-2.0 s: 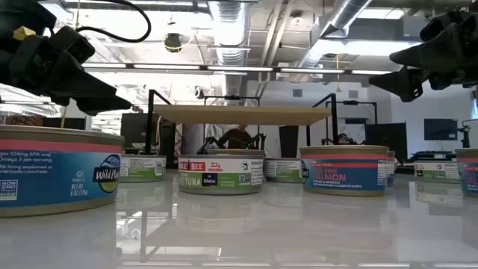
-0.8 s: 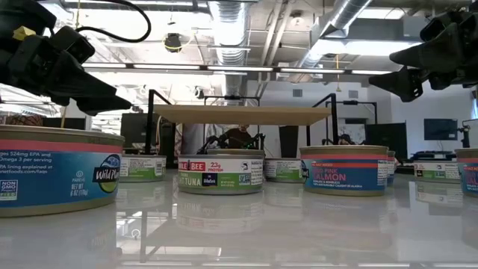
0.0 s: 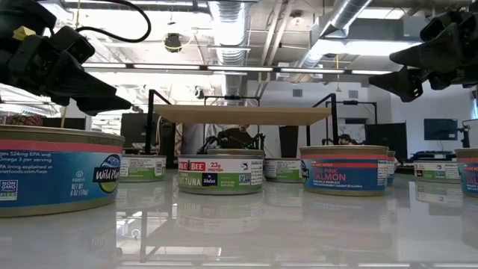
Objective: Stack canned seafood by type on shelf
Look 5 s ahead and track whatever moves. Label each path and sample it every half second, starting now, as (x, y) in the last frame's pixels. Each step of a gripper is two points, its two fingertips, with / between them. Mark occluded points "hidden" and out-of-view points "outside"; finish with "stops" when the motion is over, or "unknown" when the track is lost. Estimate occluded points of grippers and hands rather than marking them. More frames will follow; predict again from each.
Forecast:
robot's left gripper: (125, 119)/(112, 110) (125, 119)/(112, 109) (125, 119)/(112, 110) (125, 119)/(112, 110) (125, 119)/(112, 109) (126, 117)/(114, 107) (129, 100)/(126, 72) (159, 105)/(168, 79) (254, 115)/(278, 83) (276, 145)/(306, 109) (280, 140)/(310, 102)
robot's right gripper: (389, 64)/(369, 86) (389, 64)/(369, 86) (383, 55)/(368, 82) (363, 60)/(360, 75) (364, 87)/(386, 96) (404, 90)/(446, 105) (422, 117)/(476, 130) (407, 96)/(441, 111) (363, 107)/(396, 130) (362, 138)/(396, 160) (353, 151)/(389, 174)

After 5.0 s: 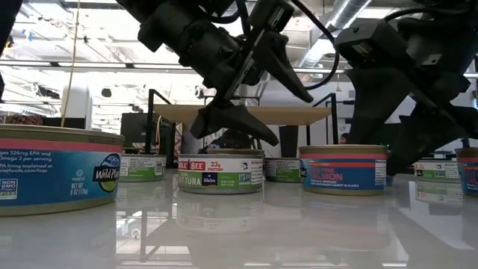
blue salmon can: (343, 170) (343, 170) (329, 170) (300, 170) (295, 170) (293, 170) (302, 164) (303, 156) (307, 149) (310, 149) (318, 149)
green and white tuna can: (220, 174) (220, 174) (220, 174) (213, 174) (205, 174) (203, 174) (200, 174) (193, 176) (178, 177) (170, 178) (189, 188)
blue salmon can: (45, 171) (45, 171) (45, 171) (45, 171) (45, 171) (45, 171) (45, 171) (45, 171) (43, 171) (35, 171) (31, 170)
robot's left gripper: (280, 140)/(310, 102) (275, 155)/(306, 124) (267, 163)/(299, 134) (260, 168)/(293, 140) (249, 175)/(283, 149) (249, 175)/(282, 149) (248, 176)/(284, 147) (254, 171)/(293, 134) (249, 171)/(292, 131) (251, 164)/(298, 119) (284, 182)/(331, 129)
robot's right gripper: (353, 151)/(389, 174) (350, 148)/(386, 172) (338, 141)/(366, 163) (327, 139)/(341, 151) (323, 154)/(338, 166) (327, 157)/(336, 164) (332, 161)/(334, 163) (336, 164)/(338, 165) (337, 164)/(339, 166) (338, 164)/(340, 165) (344, 162)/(346, 164)

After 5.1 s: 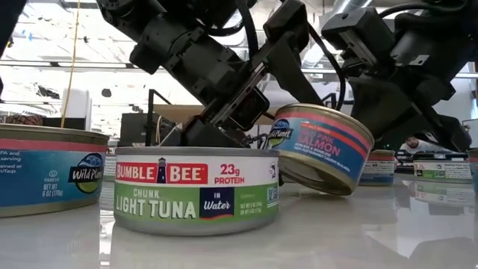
blue salmon can: (320, 149) (311, 147) (313, 149) (302, 83) (242, 45) (212, 67) (209, 69) (211, 57) (219, 66) (224, 75) (220, 84)
robot's left gripper: (285, 182)/(331, 129) (297, 171)/(323, 140) (302, 167)/(327, 136) (303, 82)/(319, 54) (230, 50)/(239, 35) (209, 77)/(216, 65) (210, 76)/(217, 64) (207, 57)/(217, 45) (214, 67)/(220, 52) (224, 82)/(230, 67) (218, 88)/(224, 74)
robot's right gripper: (343, 162)/(346, 163) (344, 162)/(346, 164) (372, 130)/(376, 134) (439, 105)/(442, 111) (454, 123)/(456, 127) (404, 124)/(411, 126) (375, 128)/(382, 129) (415, 121)/(418, 122) (437, 105)/(435, 110) (434, 102)/(432, 107) (431, 100)/(430, 106)

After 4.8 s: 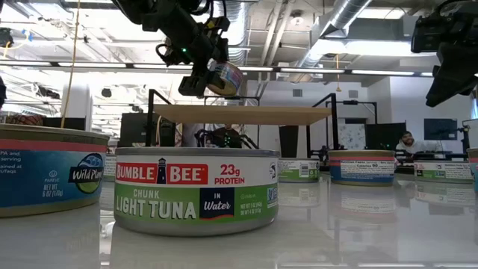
blue salmon can: (224, 79) (214, 91) (213, 91) (213, 91) (213, 91) (214, 92) (217, 93) (215, 94) (215, 97) stops
robot's left gripper: (222, 84)/(227, 70) (212, 98)/(218, 82) (210, 101)/(219, 80) (211, 102)/(220, 81) (211, 102)/(220, 81) (217, 104)/(226, 83) (222, 105)/(232, 85) (230, 100)/(240, 79) (230, 90)/(242, 67) (212, 72)/(233, 51) (202, 80)/(224, 62)
robot's right gripper: (431, 100)/(430, 106) (431, 100)/(430, 106) (432, 95)/(431, 101) (386, 34)/(385, 41) (290, 45)/(290, 47) (244, 61)/(244, 61) (229, 78)/(229, 79) (232, 87)/(232, 87) (247, 75)/(248, 75) (316, 82)/(316, 83) (358, 109)/(358, 109)

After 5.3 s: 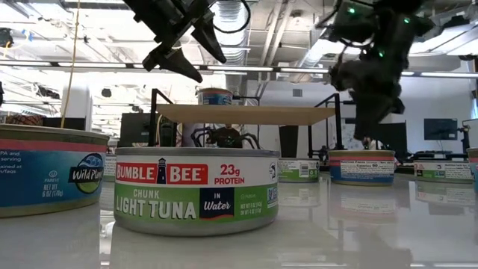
blue salmon can: (361, 167) (361, 167) (329, 169) (321, 170) (321, 170) (317, 170) (313, 170) (303, 170) (287, 170) (307, 158) (327, 145)
robot's left gripper: (204, 80)/(224, 63) (205, 79)/(226, 59) (194, 55)/(218, 22) (204, 76)/(237, 29) (255, 83)/(289, 33) (268, 106)/(307, 59) (251, 123)/(291, 84) (251, 157)/(294, 121) (243, 184)/(291, 147) (258, 176)/(306, 132) (274, 164)/(320, 114)
robot's right gripper: (359, 141)/(360, 142) (371, 154)/(372, 154) (366, 139)/(367, 141) (451, 164)/(451, 165) (402, 114)/(402, 117) (373, 124)/(377, 139) (357, 137)/(363, 155) (329, 150)/(335, 162) (321, 156)/(324, 163) (328, 167)/(329, 169) (328, 167)/(329, 168)

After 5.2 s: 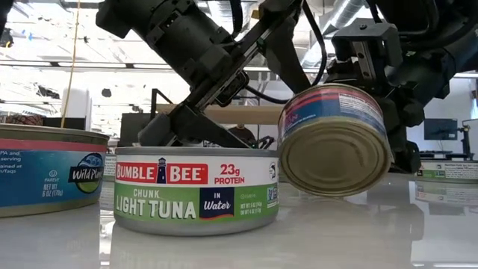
green and white tuna can: (196, 191) (222, 197) (247, 202) (273, 208) stops
blue salmon can: (335, 140) (334, 144) (333, 148) (332, 152) (314, 152) (312, 151) (307, 148) (305, 158) (304, 168) stops
robot's left gripper: (272, 166)/(321, 113) (276, 154)/(328, 91) (315, 159)/(361, 88) (314, 198)/(357, 133) (293, 155)/(331, 103) (290, 144)/(324, 97) (292, 142)/(327, 95) (254, 142)/(305, 106) (238, 149)/(290, 117) (215, 166)/(270, 136) (223, 178)/(276, 140)
robot's right gripper: (329, 166)/(330, 167) (331, 165)/(331, 166) (323, 155)/(323, 156) (337, 157)/(337, 158) (350, 129)/(351, 130) (333, 115)/(333, 116) (322, 119)/(323, 121) (319, 119)/(319, 121) (332, 133)/(333, 134) (363, 143)/(363, 145) (356, 135)/(360, 146)

